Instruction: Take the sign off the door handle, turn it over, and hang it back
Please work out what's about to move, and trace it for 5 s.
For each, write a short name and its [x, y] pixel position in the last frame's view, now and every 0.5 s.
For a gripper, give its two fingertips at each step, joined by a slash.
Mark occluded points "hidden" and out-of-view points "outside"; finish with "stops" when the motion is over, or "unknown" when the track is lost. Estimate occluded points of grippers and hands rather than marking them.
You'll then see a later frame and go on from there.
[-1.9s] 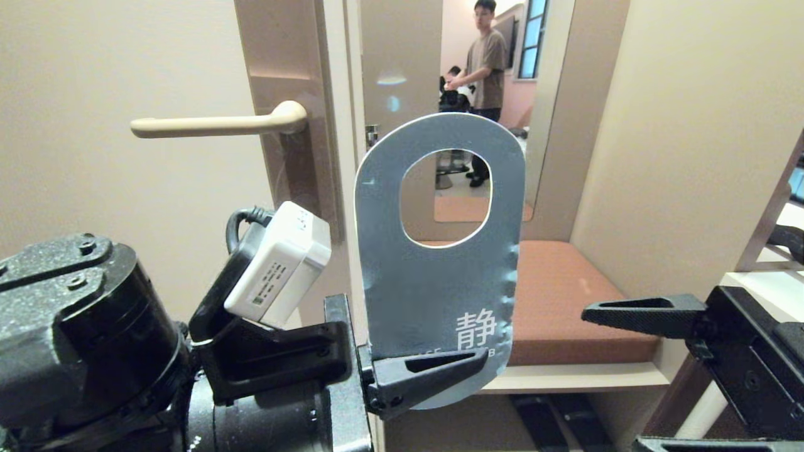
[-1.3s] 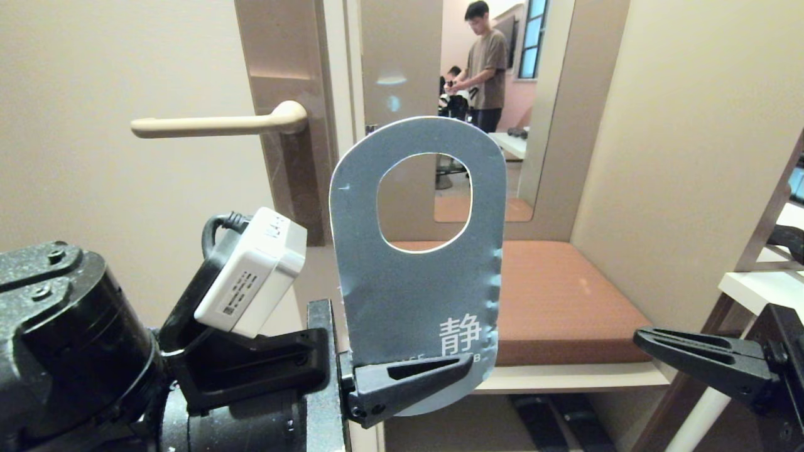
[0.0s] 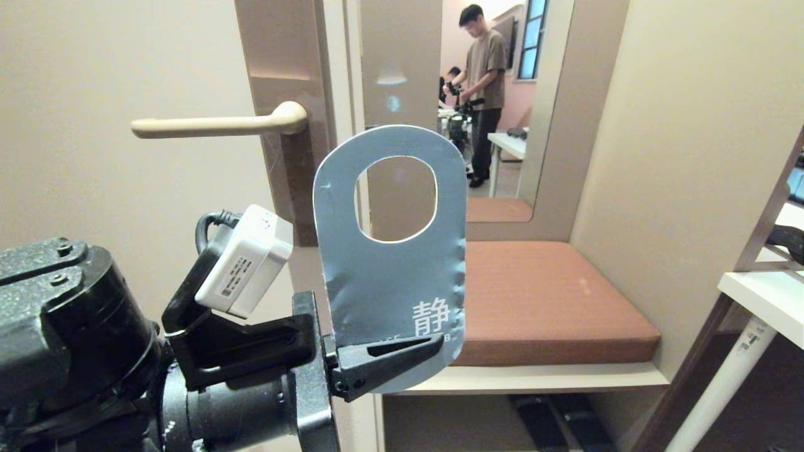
door hanger sign: [391, 260] [390, 259] [379, 256] [356, 260] [315, 260] [250, 247] [184, 235] [122, 223] [109, 217] [95, 211] [109, 186]
robot's left gripper: [433, 330]/[435, 333] [432, 330]/[435, 333] [428, 327]/[430, 330] [416, 332]/[418, 335] [375, 328]/[377, 331] [291, 286]/[293, 288] [248, 273]/[249, 274] [199, 268]/[201, 269] [156, 265]/[158, 265] [155, 256]/[158, 256] [166, 229]/[168, 230]
robot's right gripper: [774, 446]/[776, 445] outside outside outside stops

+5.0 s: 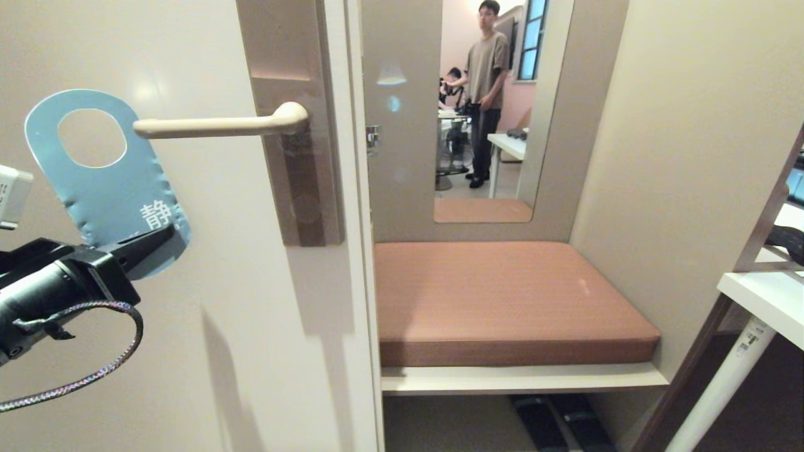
door hanger sign: [109, 186] [126, 182] [140, 181] [148, 180] [160, 180] [187, 183] [200, 183] [213, 183] [220, 185] [223, 182] [227, 186]
robot's left gripper: [166, 229]/[168, 230] [176, 224]/[178, 224] [184, 223]/[187, 223] [193, 223]/[195, 223] [205, 223]/[207, 224] [232, 228]/[234, 229] [241, 229]/[243, 230] [259, 231]/[261, 233] [257, 229]/[259, 231] [263, 230]/[266, 231] [272, 232]/[274, 233]

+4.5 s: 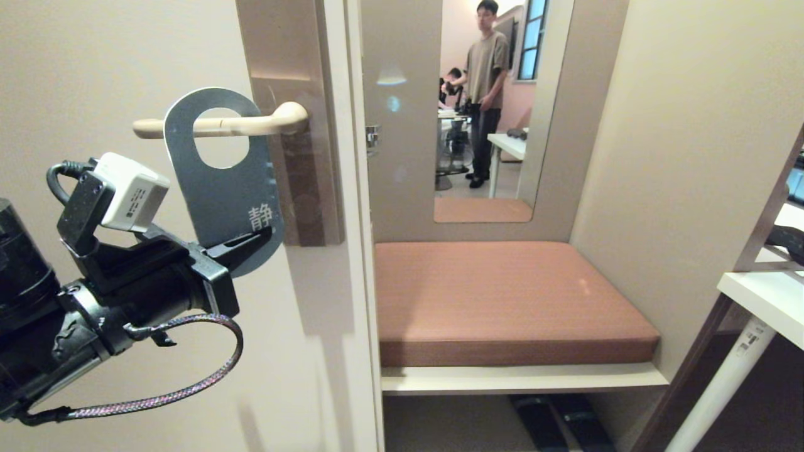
door hanger sign: [224, 182] [227, 186] [231, 191] [234, 193] [234, 193] [231, 193] [234, 193] [234, 193] [234, 193] [234, 193] [245, 189]
robot's left gripper: [264, 230]/[267, 231] [272, 232]/[275, 233] [252, 224]/[291, 245] [229, 227]/[286, 255] [185, 228]/[253, 255] [152, 245]/[224, 277] [148, 253]/[194, 274] [179, 249]/[181, 249] [204, 216]/[205, 216] [218, 214]/[219, 214] [240, 206]/[242, 207]

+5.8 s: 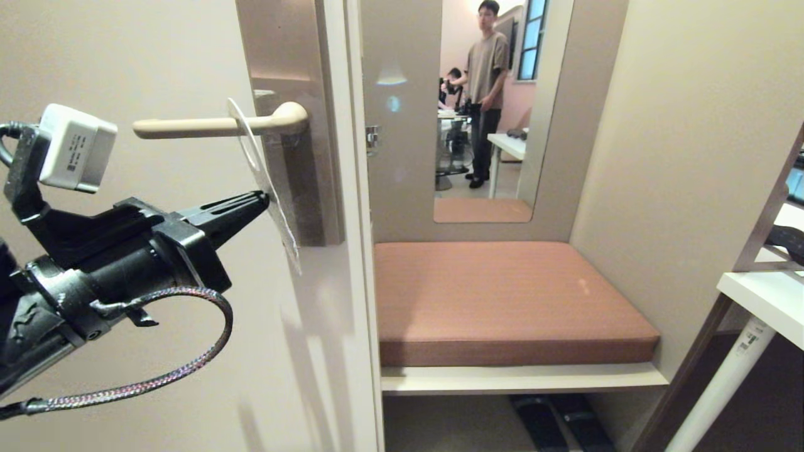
door hanger sign: [266, 188] [291, 188] stops
robot's left gripper: [261, 198]/[262, 199] [283, 190]/[284, 190] [297, 189]/[298, 189] [305, 175]/[306, 175] [310, 180]/[311, 181] [308, 181]/[310, 181] [294, 194]/[296, 195] [256, 223]/[258, 224] [186, 262]/[187, 263] [103, 347]/[105, 348] outside

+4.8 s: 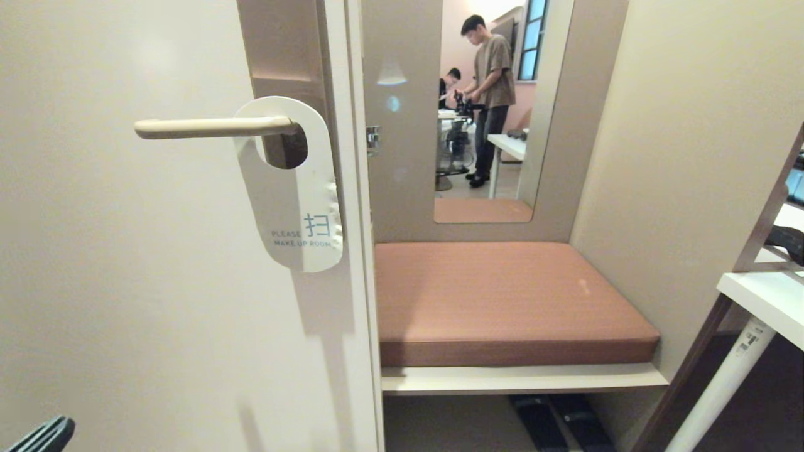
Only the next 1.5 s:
robot's left gripper: [64, 420]/[66, 420] outside outside outside

